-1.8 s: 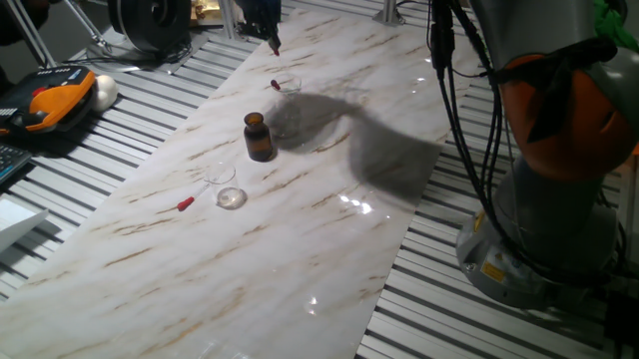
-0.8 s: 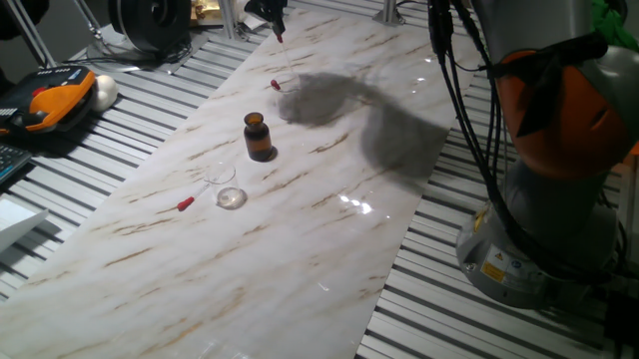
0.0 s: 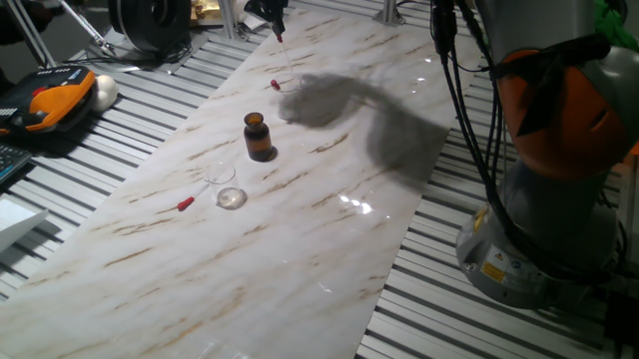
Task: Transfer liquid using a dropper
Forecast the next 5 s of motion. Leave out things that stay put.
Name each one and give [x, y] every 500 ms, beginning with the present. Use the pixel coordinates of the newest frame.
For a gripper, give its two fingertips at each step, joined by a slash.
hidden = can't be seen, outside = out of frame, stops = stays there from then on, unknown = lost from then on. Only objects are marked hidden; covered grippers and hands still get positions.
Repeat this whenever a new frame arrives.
glass dropper with red bulb: [284, 52] [284, 52] [284, 52] [285, 37] [287, 25] [287, 25] [285, 25] [285, 25] [273, 27] [259, 30] [245, 33]
gripper: [279, 31]/[279, 30] [278, 31]/[279, 30] [278, 31]/[279, 30] [278, 16]/[279, 16] [278, 3]/[279, 2] [279, 3]/[279, 3] [278, 4]/[279, 3] [278, 4]/[279, 3] [274, 4]/[275, 4] outside [234, 7]/[235, 6]

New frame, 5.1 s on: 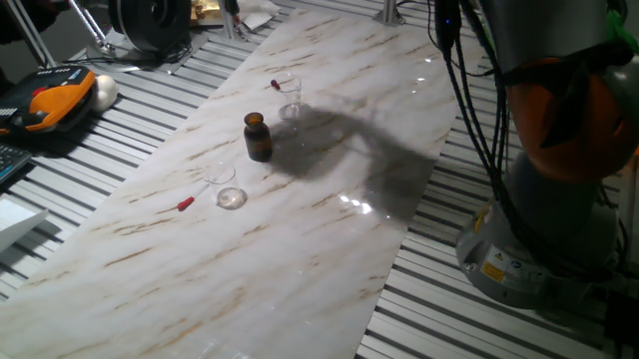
glass dropper with red bulb: [243, 34] [237, 53] [230, 79] [234, 91] [239, 98] [243, 103] [246, 108] [249, 112] stops
gripper: [231, 14]/[232, 14] [220, 42]/[221, 42] [215, 65]/[216, 64] [224, 73]/[225, 72] [230, 81]/[231, 80] [235, 86]/[236, 86] [240, 92]/[241, 92] [244, 98]/[245, 97] stops

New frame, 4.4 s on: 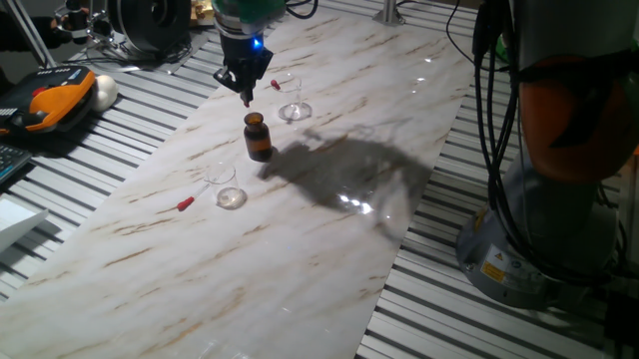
glass dropper with red bulb: [251, 115] [251, 115] [251, 118] [255, 134] stops
gripper: [246, 99]/[247, 98] [246, 99]/[247, 98] [245, 99]/[248, 97] [241, 101]/[252, 95] [239, 98]/[250, 91] [233, 87]/[245, 79] [234, 86]/[245, 78] [233, 93]/[245, 85] [237, 110]/[248, 103] [238, 116]/[249, 108] [239, 118]/[250, 110]

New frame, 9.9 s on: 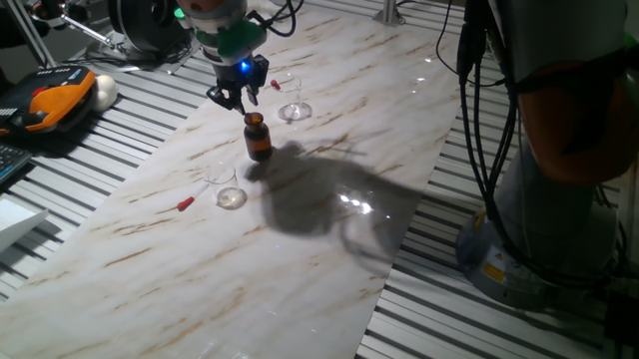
gripper: [241, 110]/[252, 103] [237, 107]/[248, 100] [239, 115]/[250, 108] [240, 117]/[251, 109] [242, 121]/[253, 114] [244, 123]/[255, 115] [245, 124]/[255, 116] [245, 124]/[255, 116] [249, 122]/[252, 119] [249, 121]/[252, 119] [247, 116]/[251, 114]

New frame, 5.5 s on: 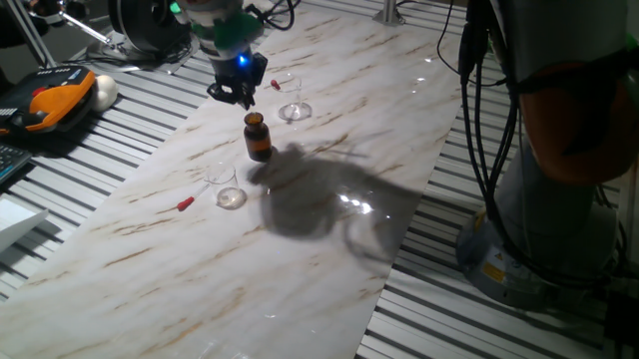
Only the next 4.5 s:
glass dropper with red bulb: [254, 120] [252, 111] [252, 103] [252, 98] stops
gripper: [245, 104]/[249, 101] [244, 96]/[247, 93] [244, 88]/[247, 86] [243, 84]/[246, 81] stops

